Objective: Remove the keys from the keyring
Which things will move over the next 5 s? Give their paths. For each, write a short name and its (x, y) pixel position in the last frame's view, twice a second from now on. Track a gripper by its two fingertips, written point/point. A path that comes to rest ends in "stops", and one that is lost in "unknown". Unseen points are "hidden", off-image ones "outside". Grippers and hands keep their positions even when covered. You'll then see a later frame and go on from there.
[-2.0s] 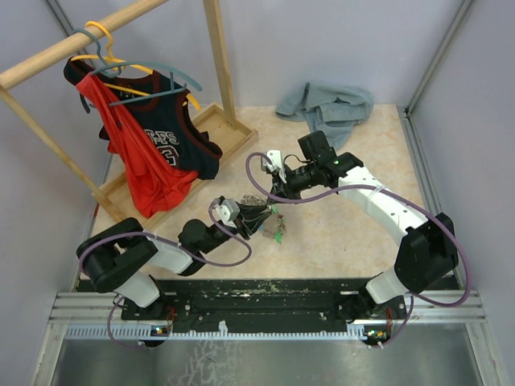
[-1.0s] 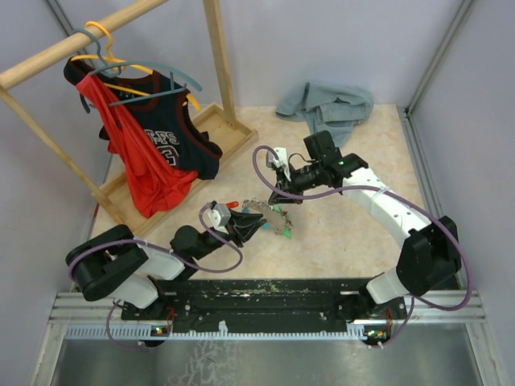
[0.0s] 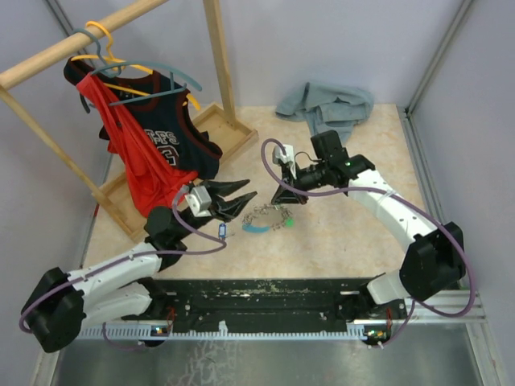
large metal keyring with blue handle: (266, 218) (274, 223) (278, 222) (283, 221) (285, 222) (285, 223) (284, 224) stops
key with green tag: (289, 222) (295, 219) (293, 215) (291, 211) stops
robot's left gripper: (250, 181)/(256, 191) (261, 192)/(262, 203) (269, 194)/(269, 199) (274, 199)/(275, 203) (275, 202)/(276, 204) (278, 204)/(278, 208) (279, 203)/(279, 206) (279, 205)/(280, 208) stops
robot's right gripper: (272, 202)/(272, 201) (278, 200)/(278, 199) (283, 199)/(282, 198) (284, 200)/(284, 200) (283, 202)/(283, 201) stops

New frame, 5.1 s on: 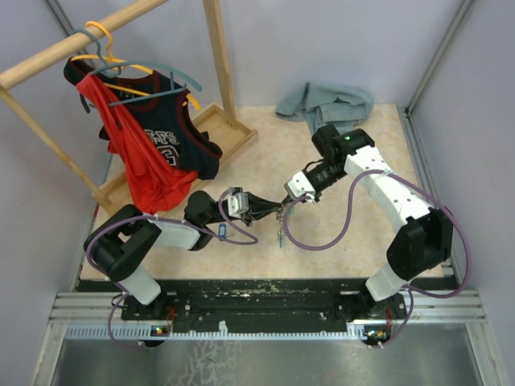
key with green tag: (291, 210) (289, 209) (288, 211) (290, 213) hidden hidden hidden (302, 219) hidden hidden hidden

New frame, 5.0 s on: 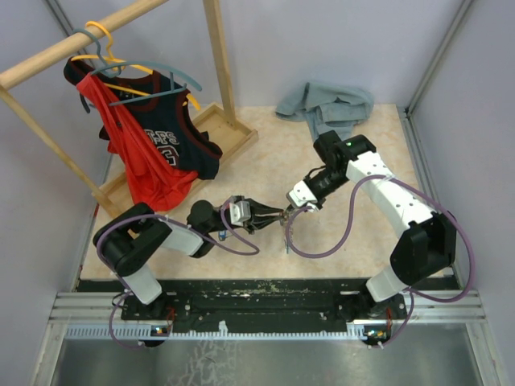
large metal keyring with blue handle: (288, 230) (290, 229) (291, 228) (289, 230) (286, 232) (288, 234) (293, 234) (295, 233) stops

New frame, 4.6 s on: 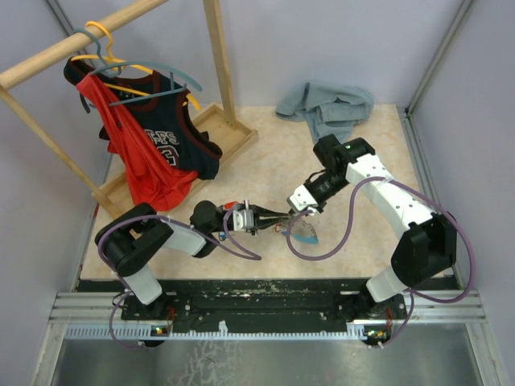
large metal keyring with blue handle: (300, 230) (296, 233) (295, 233) (297, 233) (299, 232) (300, 231) (301, 230) (300, 229) (289, 231) (281, 240) (275, 247)
key with green tag: hidden hidden hidden hidden hidden hidden hidden hidden (288, 217) (289, 229) (292, 239)
robot's left gripper: (288, 216)/(288, 218) (287, 214)/(287, 216) (288, 215)/(288, 217) (289, 214)/(289, 216) (290, 213)/(290, 215) (292, 213)/(292, 216) (292, 213)/(292, 215) (293, 213)/(293, 213) (285, 211)/(285, 211) (284, 220)/(284, 220) (282, 231)/(282, 231)
robot's right gripper: (289, 214)/(289, 214) (290, 215)/(289, 214) (290, 215)/(289, 214) (291, 213)/(290, 213) (292, 211)/(291, 211) (293, 209)/(292, 209) (293, 209)/(292, 209) (292, 209)/(292, 209) (300, 210)/(300, 209) (298, 215)/(292, 205) (295, 228)/(285, 211)

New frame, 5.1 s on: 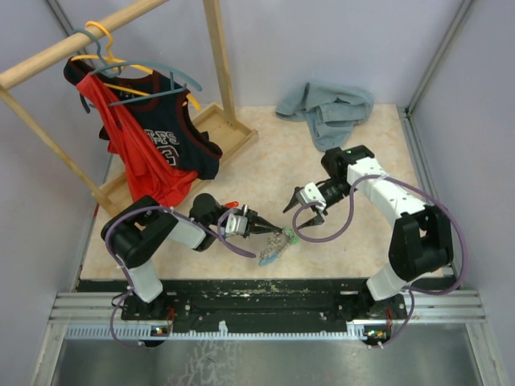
large metal keyring with blue handle: (274, 247) (277, 249) (279, 251) (279, 250) (273, 244) (271, 240) (280, 237) (277, 232) (272, 225) stops
key with green tag: (293, 238) (292, 238) (289, 236) (288, 235) (292, 237) (296, 238) (289, 228) (289, 222) (292, 210) (304, 173) (300, 160)
robot's left gripper: (282, 232)/(282, 232) (282, 232)/(282, 232) (282, 231)/(282, 231) (281, 229)/(281, 229) (280, 224)/(280, 224) (279, 220)/(279, 220) (278, 218)/(278, 218) (275, 211)/(275, 211) (273, 206)/(273, 206) (271, 204)/(271, 204) (270, 204)/(270, 204)
robot's right gripper: (293, 230)/(283, 214) (285, 233)/(280, 226) (283, 230)/(282, 229) (284, 229)/(283, 229) (284, 225)/(284, 225) (286, 230)/(285, 229) (285, 230)/(285, 229) (287, 226)/(287, 226) (292, 206)/(292, 205) (305, 168)/(305, 168) (297, 150)/(303, 147)

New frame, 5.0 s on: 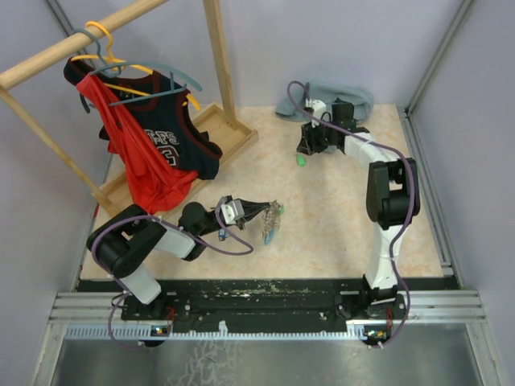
large metal keyring with blue handle: (271, 223) (273, 223) (274, 223) (277, 224) (277, 219) (275, 203) (274, 196) (276, 196) (276, 195) (279, 189) (283, 192)
robot's left gripper: (270, 204)/(270, 204) (270, 204)/(270, 204) (270, 205)/(270, 205) (273, 207)/(273, 207) (272, 201)/(272, 201) (267, 179)/(267, 179) (267, 178)/(267, 178) (270, 173)/(270, 173) (268, 172)/(268, 172) (269, 172)/(269, 172) (274, 177)/(274, 177)
robot's right gripper: (297, 150)/(304, 146) (295, 168)/(301, 153) (297, 200)/(298, 175) (298, 202)/(299, 179) (291, 205)/(291, 183) (289, 200)/(292, 178) (287, 196)/(292, 174) (279, 193)/(286, 172) (273, 195)/(280, 174) (273, 190)/(283, 172) (281, 194)/(284, 179)

